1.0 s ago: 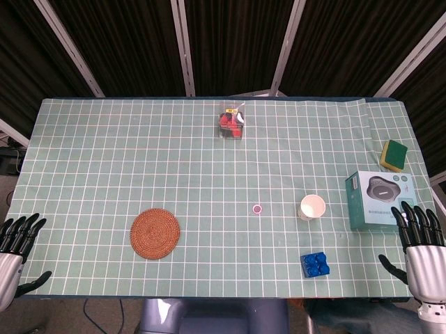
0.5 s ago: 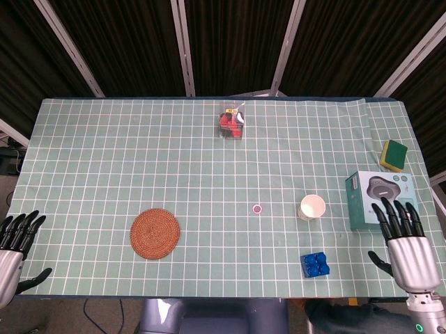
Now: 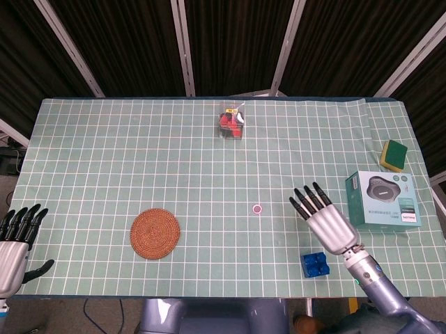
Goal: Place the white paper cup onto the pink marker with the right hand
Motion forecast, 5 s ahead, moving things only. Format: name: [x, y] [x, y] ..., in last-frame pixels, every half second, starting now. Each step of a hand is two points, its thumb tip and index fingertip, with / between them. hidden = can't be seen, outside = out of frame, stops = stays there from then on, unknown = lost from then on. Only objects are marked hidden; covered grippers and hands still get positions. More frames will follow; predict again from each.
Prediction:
white paper cup: hidden [311, 207] [316, 206] [312, 204] [290, 200] [283, 198] [286, 206] [293, 205] [293, 205] [293, 205] [291, 209]
right robot hand: [311, 226]/[290, 198] [307, 224]/[286, 189] [327, 218]/[303, 186] [324, 214]/[319, 196] [295, 210]/[283, 189] [286, 207]/[273, 186] [290, 217]/[269, 187] [291, 224]/[263, 202] [298, 221]/[269, 189] [298, 216]/[278, 190] [291, 217]/[283, 196]

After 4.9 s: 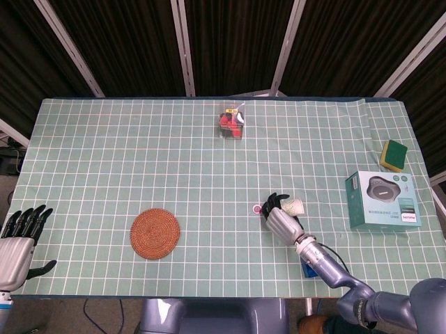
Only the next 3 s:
white paper cup: [291, 209] hidden [256, 198] [253, 198] [257, 201] [260, 205] [260, 205]
right robot hand: [295, 216]/[289, 196] [276, 217]/[259, 196] [256, 206]/[247, 179] [252, 206]/[244, 176] [252, 213]/[243, 178] [259, 222]/[249, 186] [272, 219]/[262, 181]

